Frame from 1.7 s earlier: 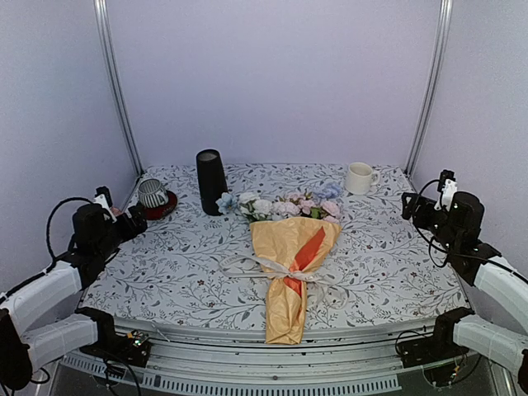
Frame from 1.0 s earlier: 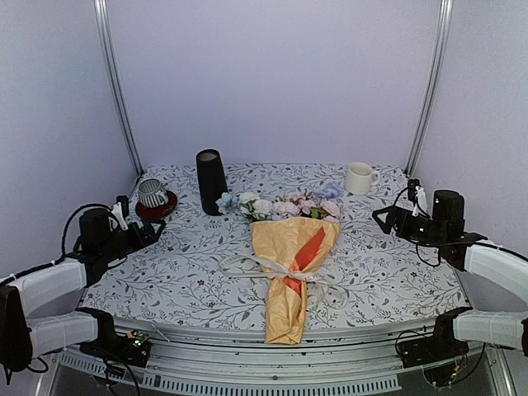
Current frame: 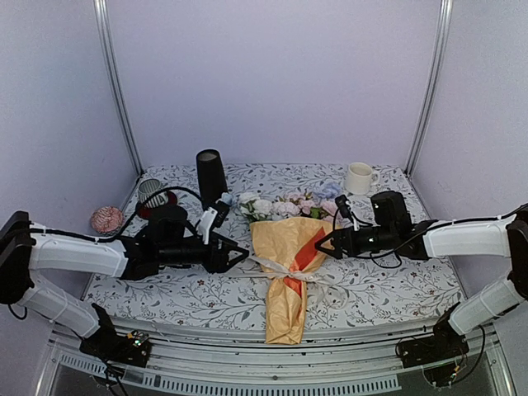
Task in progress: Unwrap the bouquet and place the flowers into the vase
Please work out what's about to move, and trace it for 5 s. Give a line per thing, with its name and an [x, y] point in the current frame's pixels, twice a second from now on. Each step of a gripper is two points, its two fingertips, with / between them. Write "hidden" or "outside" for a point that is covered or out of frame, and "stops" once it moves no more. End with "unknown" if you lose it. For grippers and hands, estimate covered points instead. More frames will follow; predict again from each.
robot's left gripper: [238, 246]/[248, 254] [272, 260]/[282, 267] [275, 268]/[275, 268] [276, 263]/[276, 263] [282, 259]/[282, 259] [285, 256]/[285, 256] [288, 252]/[288, 252] [286, 250]/[286, 250] [284, 250]/[284, 250] [279, 257]/[279, 257] [276, 255]/[276, 255]
robot's right gripper: [316, 246]/[330, 243] [333, 256]/[349, 252] [334, 253]/[351, 250] [334, 266]/[349, 264] [336, 289]/[350, 290] [325, 300]/[336, 299] [315, 302]/[321, 300] [329, 280]/[338, 276] [324, 290]/[332, 286] [329, 276]/[337, 272] [325, 293]/[334, 289]

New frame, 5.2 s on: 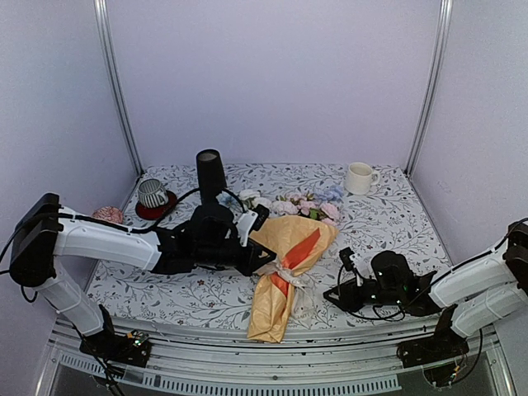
flower bouquet in orange paper: [283, 250] [283, 250] [283, 250] [283, 250] [285, 250] [286, 250] [289, 249] [292, 248] [296, 245] [300, 241] [289, 250]
white ribbon: [280, 275] [280, 275] [280, 275] [285, 273] [285, 271] [288, 268] [290, 267] [291, 266] [295, 260] [301, 252] [300, 257]
robot's left gripper: [275, 256]/[275, 256] [274, 256]/[274, 256] [274, 256]/[274, 256] [274, 256]/[274, 256] [272, 254]/[272, 254] [272, 255]/[272, 255] [280, 252]/[280, 252] [288, 242]/[288, 242] [282, 237]/[282, 237] [271, 240]/[271, 240] [266, 239]/[266, 239]
robot's right gripper: [324, 296]/[332, 291] [309, 301]/[317, 295] [304, 295]/[307, 293] [317, 277]/[317, 277] [328, 273]/[328, 273] [329, 261]/[330, 260] [332, 267]/[333, 266] [336, 271]/[336, 270] [339, 262]/[340, 262] [341, 226]/[342, 226] [351, 216]/[351, 216]

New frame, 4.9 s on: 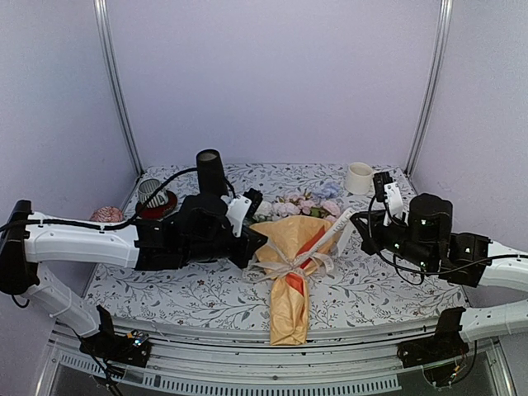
white ribbon: [300, 257] [297, 257] [298, 258] [302, 253] [300, 253] [299, 253] [298, 254] [296, 255] [295, 257] [293, 259] [291, 266]
robot's left gripper: [266, 239]/[266, 239] [270, 219]/[270, 219] [272, 210]/[272, 210] [247, 198]/[247, 198] [233, 201]/[233, 201] [212, 196]/[212, 196] [198, 204]/[198, 204] [184, 208]/[184, 208] [162, 202]/[162, 202] [144, 202]/[144, 202] [129, 202]/[129, 202]
robot's right gripper: [351, 216]/[351, 216] [361, 236]/[362, 236] [372, 231]/[373, 231] [378, 202]/[379, 202] [379, 207]/[380, 207] [386, 204]/[386, 204] [398, 209]/[398, 209] [405, 210]/[406, 210] [422, 208]/[422, 208] [441, 205]/[442, 206] [454, 203]/[455, 204]

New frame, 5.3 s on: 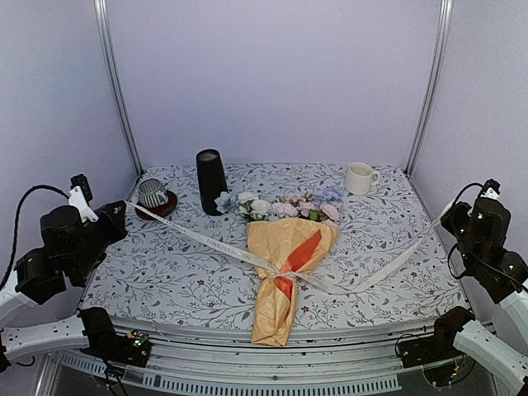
robot's left gripper: [124, 204]/[124, 204] [124, 212]/[124, 212] [136, 235]/[144, 230] [104, 210]/[122, 197] [176, 221]/[189, 222] [219, 237]/[229, 243] [244, 257]/[250, 262] [255, 266]/[260, 271] [256, 270]/[261, 274] [257, 275]/[262, 279] [262, 276]/[268, 281]
robot's right gripper: [455, 204]/[456, 204] [441, 207]/[442, 207] [420, 210]/[429, 216] [420, 200]/[434, 207] [363, 217]/[373, 217] [324, 250]/[331, 246] [298, 268]/[303, 264] [277, 273]/[282, 268] [279, 276]/[280, 275] [285, 258]/[286, 257] [283, 271]/[288, 266]

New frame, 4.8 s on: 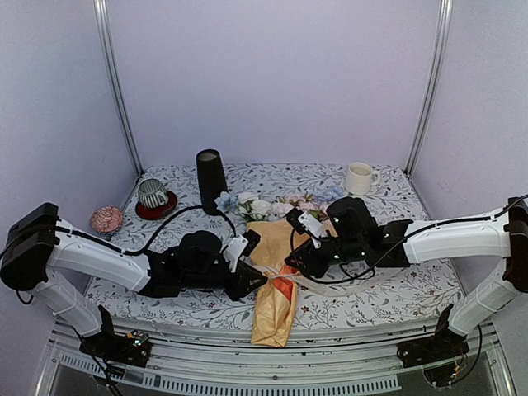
flower bouquet in orange paper: [284, 252] [285, 252] [287, 252] [289, 252] [290, 252] [290, 254] [290, 255] [290, 255] [293, 253] [298, 254] [298, 254]
robot's left gripper: [261, 276]/[267, 280] [263, 282]/[269, 287] [263, 286]/[269, 291] [266, 286]/[272, 291] [271, 274]/[278, 280] [269, 273]/[277, 280] [273, 272]/[280, 279] [280, 278]/[280, 278] [271, 274]/[271, 274] [266, 277]/[268, 278] [274, 278]/[277, 280]
robot's right gripper: [286, 263]/[290, 258] [281, 278]/[286, 273] [285, 271]/[286, 270] [291, 269]/[292, 268] [291, 269]/[292, 268] [289, 276]/[290, 275] [288, 278]/[288, 277] [288, 278]/[288, 278] [294, 271]/[295, 270] [302, 275]/[304, 274] [297, 273]/[298, 272]

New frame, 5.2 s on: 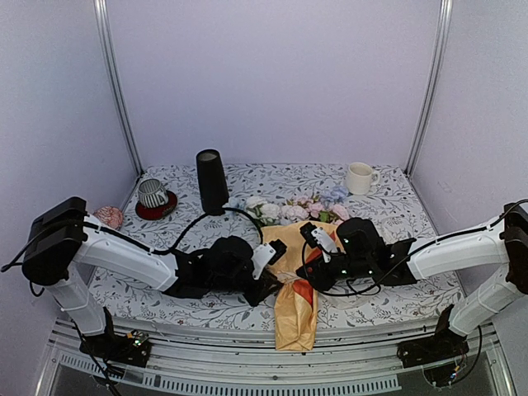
robot's left gripper: [276, 280]/[281, 285] [278, 277]/[289, 291] [284, 283]/[289, 292] [285, 280]/[290, 287] [286, 277]/[291, 284] [283, 277]/[288, 284] [284, 278]/[288, 285] [290, 273]/[293, 278] [289, 279]/[289, 279] [275, 280]/[275, 280] [272, 278]/[273, 279]
robot's right gripper: [297, 273]/[298, 272] [310, 260]/[311, 259] [301, 278]/[303, 276] [296, 278]/[299, 276] [296, 280]/[301, 276] [298, 278]/[299, 278] [297, 275]/[298, 275] [297, 275]/[297, 274] [298, 273]/[299, 273] [313, 277]/[314, 277] [316, 279]/[319, 277]

